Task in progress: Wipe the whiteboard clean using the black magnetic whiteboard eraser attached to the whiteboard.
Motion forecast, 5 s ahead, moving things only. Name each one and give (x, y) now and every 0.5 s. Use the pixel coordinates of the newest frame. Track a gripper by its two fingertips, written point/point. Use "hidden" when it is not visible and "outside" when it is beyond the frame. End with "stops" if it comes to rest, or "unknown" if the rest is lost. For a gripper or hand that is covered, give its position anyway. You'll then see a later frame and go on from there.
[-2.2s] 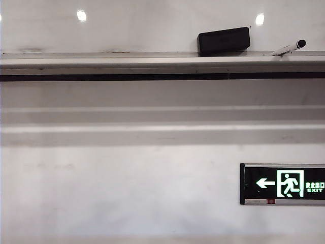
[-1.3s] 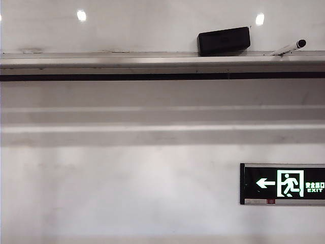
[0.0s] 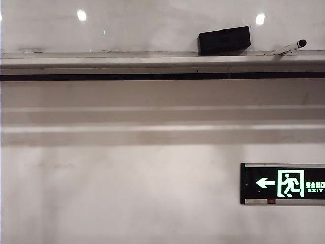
black whiteboard eraser: (224, 42) (224, 42) (224, 42) (224, 42) (224, 42) (224, 42) (224, 42) (224, 42) (224, 42) (238, 15) hidden
right gripper: outside outside outside (245, 6)/(241, 0) (240, 21)/(235, 0) (243, 30)/(236, 2) (241, 45)/(234, 9) (235, 50)/(227, 18) (234, 52)/(226, 26) (253, 23)/(242, 10) outside

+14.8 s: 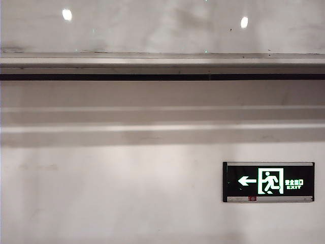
left gripper: outside outside outside outside outside outside outside outside (4, 19)/(4, 24) (20, 15)/(19, 21) (21, 31)/(20, 37)

